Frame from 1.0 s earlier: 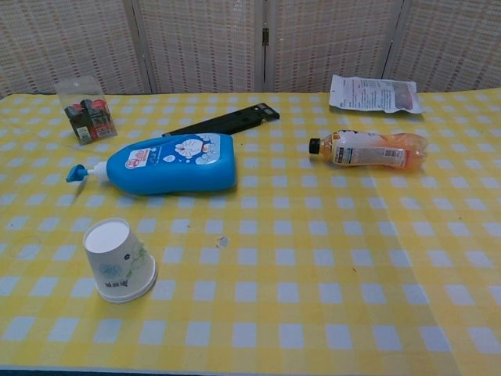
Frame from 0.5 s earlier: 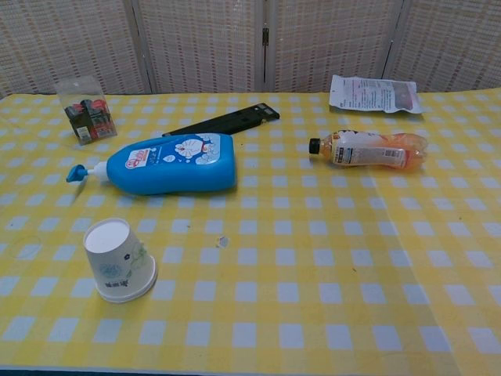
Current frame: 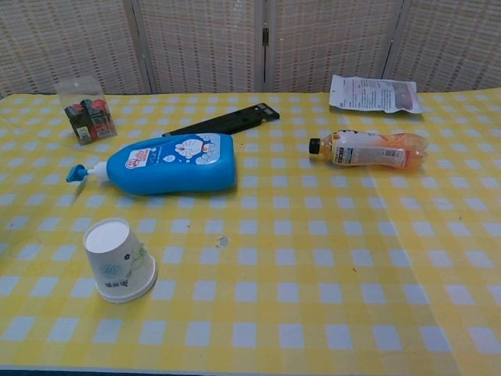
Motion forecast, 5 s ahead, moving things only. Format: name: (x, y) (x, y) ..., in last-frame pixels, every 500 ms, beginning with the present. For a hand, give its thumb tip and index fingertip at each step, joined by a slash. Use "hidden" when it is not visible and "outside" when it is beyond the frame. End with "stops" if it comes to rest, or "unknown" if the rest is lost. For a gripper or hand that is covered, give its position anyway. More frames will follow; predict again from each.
white paper cup with floral print: (119, 260) (119, 260) (119, 260) (119, 260) (119, 260) (119, 260) (114, 249) (94, 195) (58, 187) (53, 241) (64, 257)
five-fingered robot hand: outside (12, 215)/(88, 135) (63, 249)/(137, 197) (79, 255)/(144, 215) (82, 254)/(139, 222) (85, 252)/(134, 225) (80, 243)/(128, 216) (52, 187)/(104, 157) (15, 180)/(68, 148) (17, 236)/(68, 206) (31, 253)/(79, 224)

